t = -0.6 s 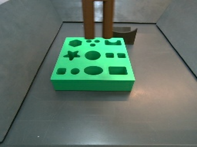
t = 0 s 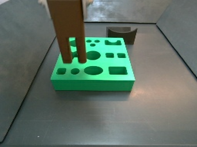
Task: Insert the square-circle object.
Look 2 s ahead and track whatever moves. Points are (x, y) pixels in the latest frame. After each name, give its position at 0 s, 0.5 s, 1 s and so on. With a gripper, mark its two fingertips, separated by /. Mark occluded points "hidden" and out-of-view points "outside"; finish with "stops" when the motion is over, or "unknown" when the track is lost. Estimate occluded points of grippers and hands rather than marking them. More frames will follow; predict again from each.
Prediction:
brown square-circle two-pronged peg: (69, 29) (60, 40) (62, 46) (63, 52) (64, 57)
robot gripper: (50, 18)/(85, 19) (43, 33)/(76, 33) (45, 40)/(77, 41) (47, 48)/(77, 49) (49, 53)/(79, 54)

